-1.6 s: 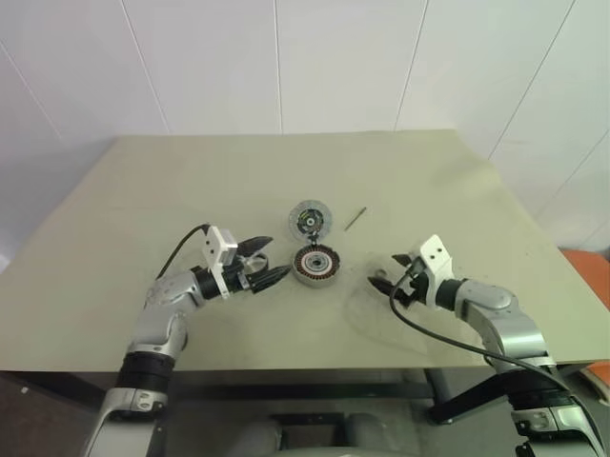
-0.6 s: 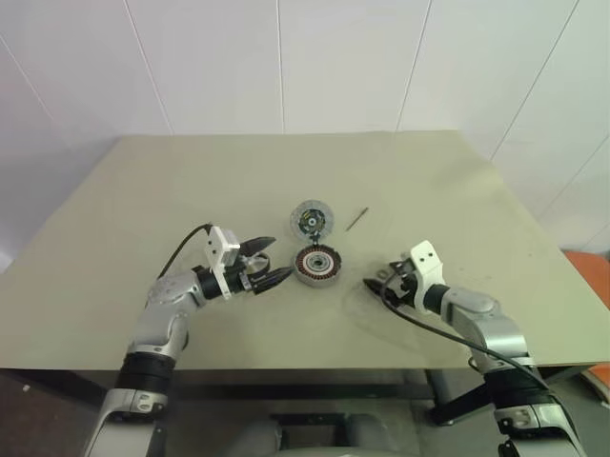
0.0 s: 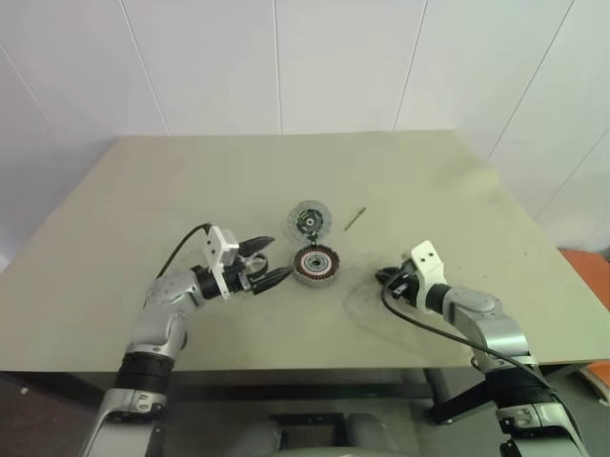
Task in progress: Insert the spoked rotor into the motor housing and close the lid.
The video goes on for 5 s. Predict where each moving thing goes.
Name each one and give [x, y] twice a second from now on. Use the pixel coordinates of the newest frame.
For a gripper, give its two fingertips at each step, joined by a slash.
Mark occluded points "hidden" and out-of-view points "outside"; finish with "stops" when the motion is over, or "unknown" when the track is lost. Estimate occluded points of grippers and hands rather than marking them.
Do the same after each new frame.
small metal bearing: [380, 274] [351, 268] [321, 262] [315, 261] stops
left gripper: [275, 239]/[294, 268] [272, 245]/[291, 274] [269, 250]/[288, 279] [268, 252]/[287, 280] [267, 254]/[287, 281] stops
right gripper: [375, 275]/[380, 269] [346, 270]/[352, 263] [317, 264]/[323, 257] [312, 263]/[318, 256] stops

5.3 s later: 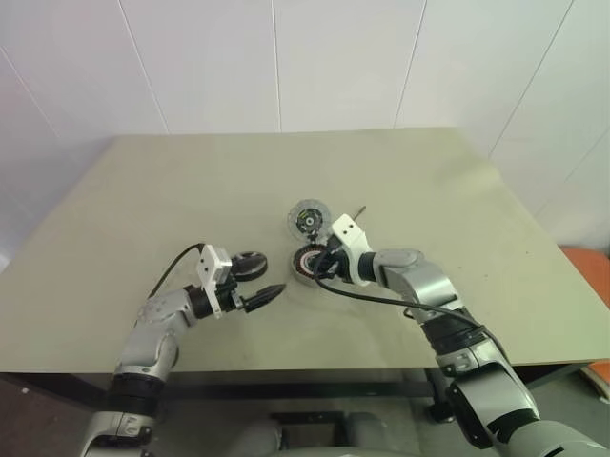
right gripper: [310, 264]/[315, 258] [311, 264]/[315, 258] [311, 264]/[315, 258] [311, 265]/[315, 259] [311, 265]/[315, 259] [311, 265]/[315, 259] [310, 265]/[315, 259] [310, 265]/[315, 259] [309, 260]/[315, 254] [301, 237]/[311, 230] [313, 254]/[317, 245]

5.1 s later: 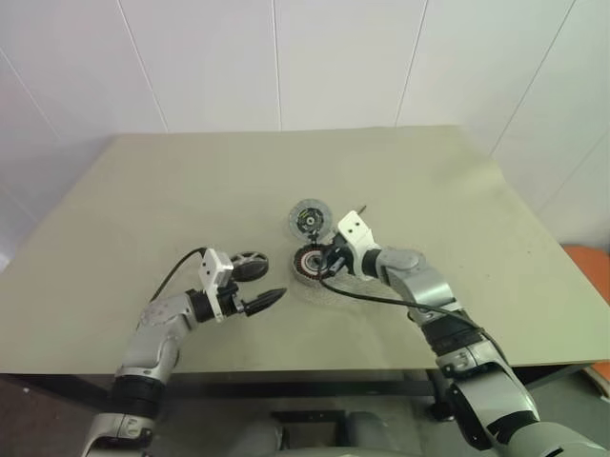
gray lid with circuit board: [310, 220] [307, 220] [301, 221] [303, 221] [302, 221] [300, 220] [298, 220] [310, 222] [313, 221] [323, 221] [329, 221]
left gripper: [269, 263]/[287, 289] [269, 263]/[288, 289] [269, 263]/[288, 289] [269, 263]/[288, 289] [269, 263]/[288, 289] [269, 263]/[288, 289] [269, 264]/[288, 289] [268, 264]/[287, 289] [228, 296]/[245, 305] [235, 267]/[237, 271] [256, 261]/[257, 267]
right gripper: [316, 259]/[319, 250] [316, 265]/[319, 258] [311, 266]/[314, 259] [305, 264]/[308, 258] [302, 265]/[305, 259] [297, 272]/[300, 267] [292, 280]/[295, 275] [293, 249]/[295, 246] [306, 273]/[307, 269] [314, 274]/[315, 270] [315, 273]/[315, 269]

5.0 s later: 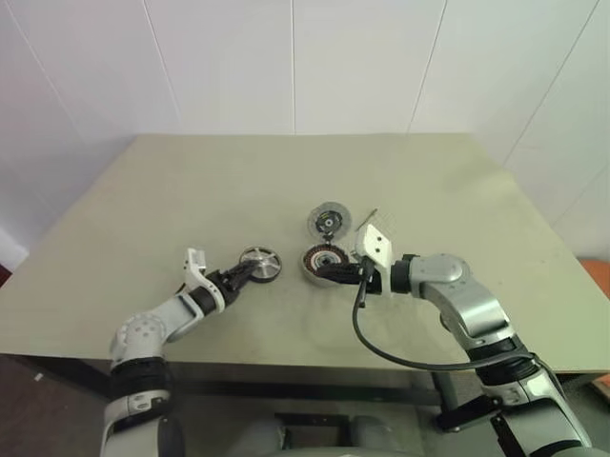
spoked rotor: [260, 265] [269, 256] [301, 247] [322, 248] [328, 251] [329, 255] [330, 257] [329, 252] [327, 253] stops
left gripper: [256, 261]/[257, 267] [264, 253]/[264, 259] [296, 244]/[297, 250] [316, 246]/[315, 253] [322, 248]/[321, 255] [323, 249]/[322, 257] [327, 246]/[326, 254] [335, 235]/[333, 243] [326, 255]/[323, 260] [312, 273]/[314, 280] [300, 280]/[303, 296]
right gripper: [315, 273]/[315, 269] [344, 269]/[345, 266] [355, 274]/[356, 271] [356, 277]/[356, 274] [357, 279]/[358, 275] [361, 281]/[361, 277] [361, 280]/[362, 277] [361, 278]/[362, 275] stops

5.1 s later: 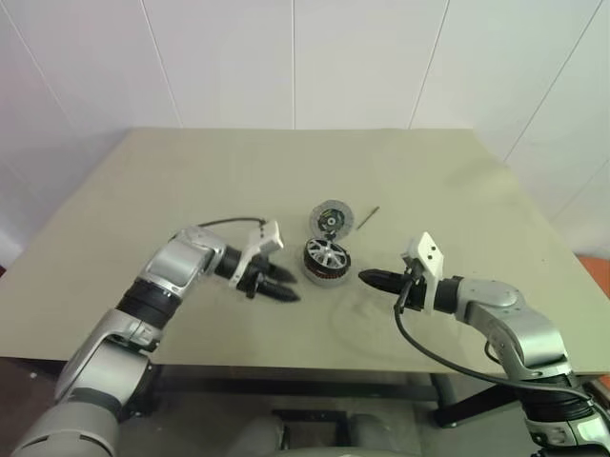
left gripper: [297, 281]/[300, 299] [304, 248]/[310, 268] [307, 238]/[316, 258] [320, 235]/[328, 249] [332, 253]/[333, 257] [334, 247]/[335, 251] [317, 238]/[318, 242] [268, 253]/[268, 257] [266, 255]/[266, 259] stops
right gripper: [358, 276]/[358, 273] [356, 277]/[356, 274] [356, 276]/[356, 273] [352, 275]/[353, 272] [351, 274]/[352, 270] [349, 275]/[350, 271] [338, 273]/[339, 269] [323, 271]/[324, 263] [335, 280]/[332, 250] [344, 283]/[339, 244] [342, 274]/[339, 247]

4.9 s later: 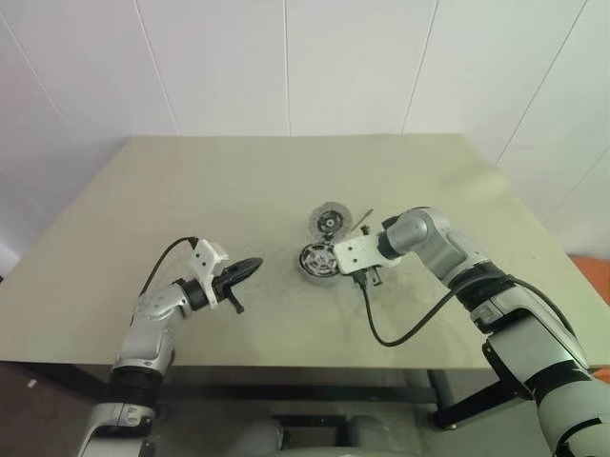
spoked rotor: [321, 261] [328, 255] [327, 266] [324, 280] [320, 283] [319, 283] [316, 282] stops
round motor housing: [321, 265] [328, 258] [327, 269] [324, 283] [320, 286] [319, 286] [316, 285] stops
gray lid with circuit board: [330, 222] [364, 228] [370, 255] [370, 268] [368, 270] [368, 270] [366, 268] [365, 268] [357, 259] [344, 257] [318, 264]
left gripper: [263, 258]/[263, 262] [263, 259]/[263, 262] [264, 261]/[264, 264] [265, 267]/[265, 271] [268, 269]/[268, 273] [270, 274]/[270, 278] [277, 277]/[277, 281] [279, 278]/[279, 282] stops
right gripper: [342, 275]/[338, 247] [342, 271]/[341, 249] [332, 282]/[334, 265] [324, 296]/[328, 280] [338, 283]/[342, 271] [369, 254]/[371, 246] [390, 263]/[390, 255] [385, 271]/[385, 263] [356, 263]/[357, 256] [345, 262]/[346, 256] [324, 267]/[326, 262]

